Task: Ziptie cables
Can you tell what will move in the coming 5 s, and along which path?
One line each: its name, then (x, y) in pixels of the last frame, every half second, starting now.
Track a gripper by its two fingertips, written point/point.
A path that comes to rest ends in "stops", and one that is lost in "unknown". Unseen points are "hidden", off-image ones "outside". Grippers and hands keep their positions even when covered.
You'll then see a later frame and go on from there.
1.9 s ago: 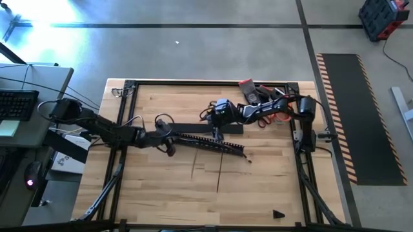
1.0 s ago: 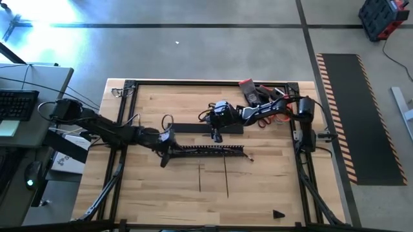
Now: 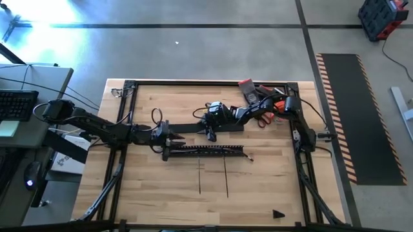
flat black duct cover: (205, 128) (203, 135) (201, 143) (202, 145) (203, 148) (203, 148) stops
robot's left gripper: (186, 140)/(186, 144) (181, 133)/(181, 133) (169, 134)/(169, 134) (169, 145)/(169, 145) (170, 149)/(170, 149) (170, 149)/(170, 149) (171, 148)/(171, 148) (172, 150)/(172, 150) (174, 148)/(174, 148) (181, 148)/(181, 148) (184, 153)/(184, 153)
robot's right gripper: (202, 134)/(202, 127) (202, 130)/(203, 122) (193, 146)/(192, 137) (192, 152)/(192, 144) (194, 153)/(194, 144) stops

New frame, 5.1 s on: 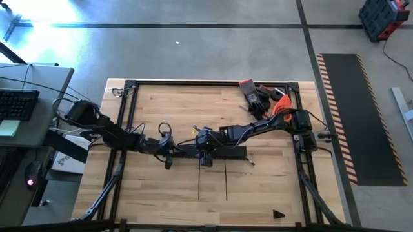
robot's left gripper: (184, 153)/(184, 153) (184, 154)/(184, 154) (184, 154)/(184, 154) (184, 154)/(184, 154) (184, 153)/(184, 153) (184, 153)/(184, 153) (184, 153)/(184, 153) (193, 154)/(193, 154) (199, 157)/(199, 157) stops
robot's right gripper: (195, 155)/(196, 147) (194, 157)/(194, 146) (199, 148)/(200, 142) (202, 154)/(202, 153) (202, 159)/(200, 144) (200, 160)/(200, 147) (200, 157)/(200, 149) (200, 158)/(200, 150) (200, 158)/(200, 150) (201, 160)/(200, 152) (204, 164)/(201, 151)

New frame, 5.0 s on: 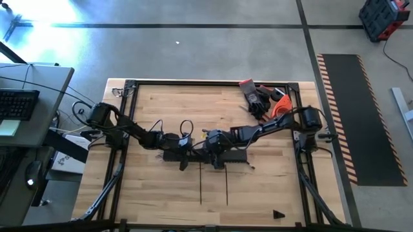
black slotted cable duct: (205, 156) (204, 157) (203, 157) (204, 159) (205, 162) (203, 164) (201, 165) stops
thin cable bundle: (206, 157) (206, 157) (205, 158) (205, 160) (205, 162) (204, 165) (203, 166) stops
black zip tie: (200, 180) (201, 181) (201, 182) (202, 184) (203, 186) (201, 188) (197, 190) (195, 189) stops
black zip tie: (226, 180) (228, 179) (230, 178) (232, 179) (234, 181) (232, 185) (229, 188) (228, 189) (229, 188) (220, 176) (219, 183)
robot's left gripper: (199, 159)/(199, 159) (199, 158)/(199, 158) (200, 159)/(200, 159) (208, 158)/(208, 158) (207, 163)/(207, 163) (205, 165)/(205, 165) (197, 166)/(197, 166) (183, 173)/(183, 173) (180, 176)/(180, 176) (183, 163)/(183, 169) (178, 156)/(179, 164)
robot's right gripper: (204, 164)/(201, 151) (210, 164)/(208, 151) (209, 162)/(208, 154) (209, 162)/(208, 153) (210, 163)/(208, 153) (212, 160)/(211, 150) (210, 167)/(209, 159) (208, 168)/(207, 158) (213, 163)/(212, 154) (214, 160)/(214, 159) (222, 158)/(222, 158)

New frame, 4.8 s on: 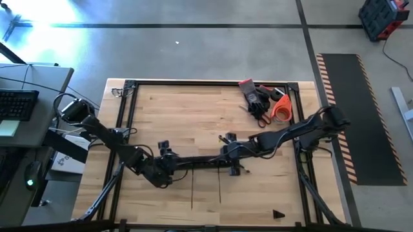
flat black duct cover: (199, 160) (200, 159) (201, 158) (202, 159) (212, 176) (220, 187) (214, 177) (217, 181) (218, 183) (218, 183) (211, 174)
black zip tie: (219, 182) (220, 186) (221, 186) (221, 186) (219, 186) (216, 185) (208, 177) (212, 176) (216, 176) (216, 176) hidden
robot's left gripper: (180, 156)/(181, 165) (176, 159)/(177, 164) (181, 158)/(181, 163) (181, 158)/(181, 161) (180, 170)/(180, 170) (189, 194)/(189, 194) (188, 192)/(188, 192) (192, 197)/(192, 197) stops
robot's right gripper: (218, 158)/(218, 157) (227, 160)/(226, 160) (230, 162)/(230, 162) (233, 162)/(233, 162) (239, 166)/(238, 162) (246, 189)/(242, 179) (227, 198)/(224, 190) (216, 192)/(210, 179) (218, 187)/(213, 172) (217, 187)/(213, 175) (218, 185)/(215, 177)

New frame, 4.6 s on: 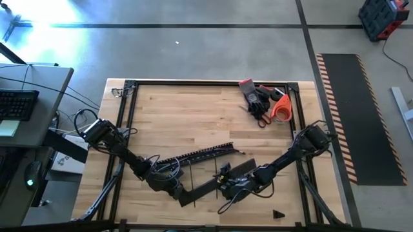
flat black duct cover: (218, 182) (209, 172) (199, 161) (194, 158) (193, 159) (195, 160) (196, 159) (196, 159) (196, 160) (196, 160) (197, 168)
black zip tie: (216, 176) hidden hidden hidden hidden (195, 162) stops
robot's left gripper: (192, 197)/(192, 197) (187, 193)/(187, 194) (168, 158)/(168, 158) (161, 170)/(161, 170) (163, 173)/(163, 173) (164, 169)/(164, 169) stops
robot's right gripper: (217, 187)/(213, 176) (218, 183)/(216, 175) (210, 166)/(207, 157) (194, 160)/(191, 152) (191, 162)/(190, 154) (193, 165)/(193, 157) (192, 165)/(192, 157) (195, 166)/(194, 158) (194, 167)/(194, 159) (195, 167)/(194, 159) (197, 170)/(195, 159)

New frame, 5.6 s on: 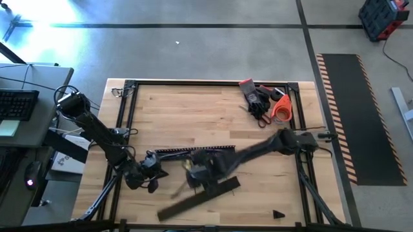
flat black duct cover: (199, 198) (201, 208) (199, 210) (198, 209) (196, 202) (198, 176) (195, 156) stops
black zip tie: (183, 179) (189, 178) (190, 177) (189, 176) (189, 175) (189, 174) hidden (188, 145) (188, 142) (190, 132) (189, 132)
black zip tie: (223, 173) (217, 173) (215, 173) (213, 173) (215, 171) (218, 168) hidden hidden hidden hidden hidden
robot's left gripper: (168, 174)/(168, 174) (170, 178)/(170, 178) (169, 181)/(169, 181) (169, 181)/(169, 181) (172, 181)/(172, 181) (160, 162)/(160, 162) (161, 141)/(161, 141) (165, 153)/(165, 153) (167, 155)/(167, 155) stops
robot's right gripper: (201, 177)/(196, 164) (214, 208)/(207, 194) (209, 215)/(200, 200) (207, 208)/(200, 196) (204, 204)/(201, 195) (203, 188)/(201, 178) (196, 158)/(197, 149) stops

